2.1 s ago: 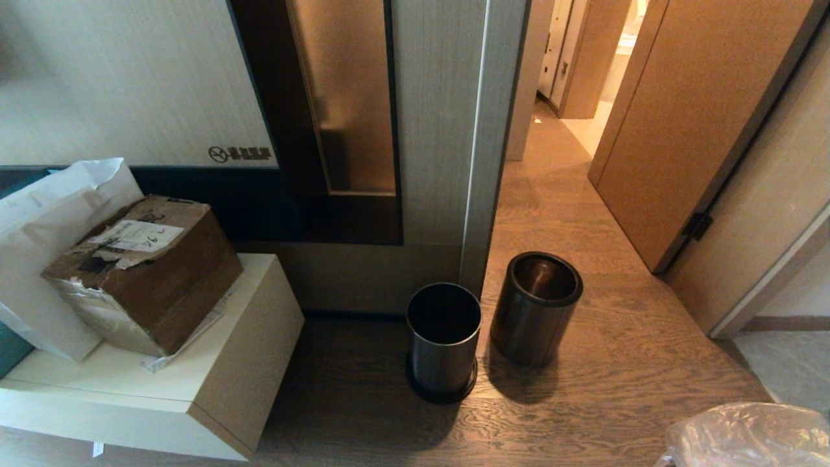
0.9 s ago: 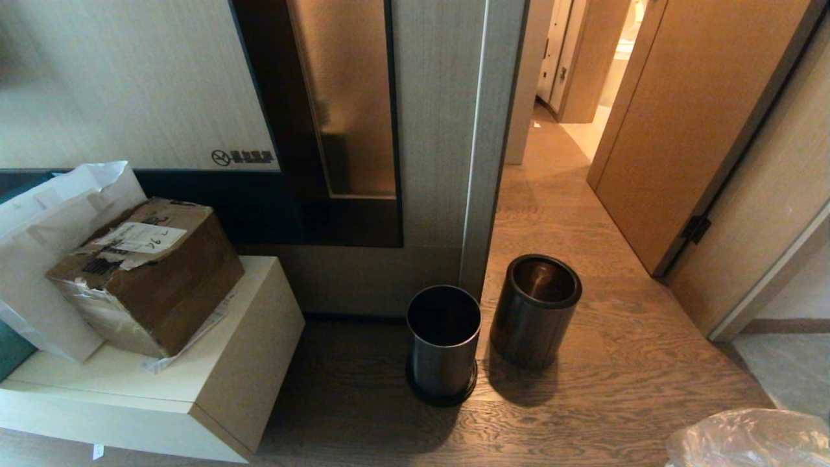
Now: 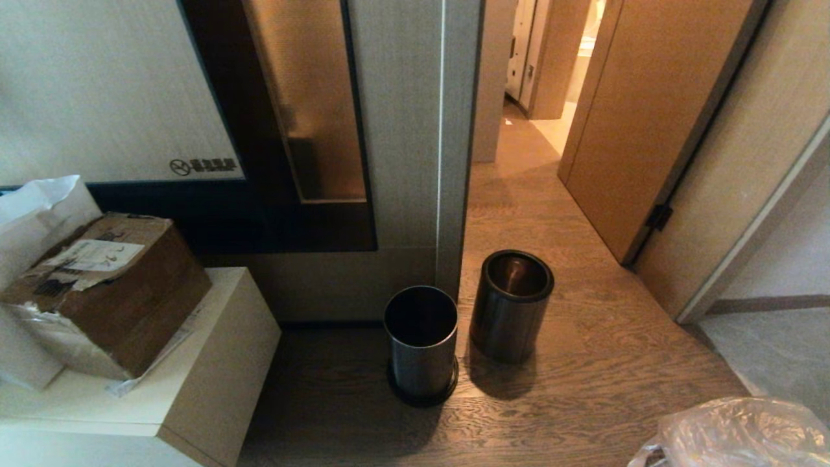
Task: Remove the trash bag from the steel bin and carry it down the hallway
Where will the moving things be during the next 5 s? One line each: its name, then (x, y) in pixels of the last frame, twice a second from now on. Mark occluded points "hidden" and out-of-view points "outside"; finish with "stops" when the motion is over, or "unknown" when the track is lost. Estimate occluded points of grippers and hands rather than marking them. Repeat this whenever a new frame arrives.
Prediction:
translucent plastic trash bag: (737, 436) (751, 438) stops

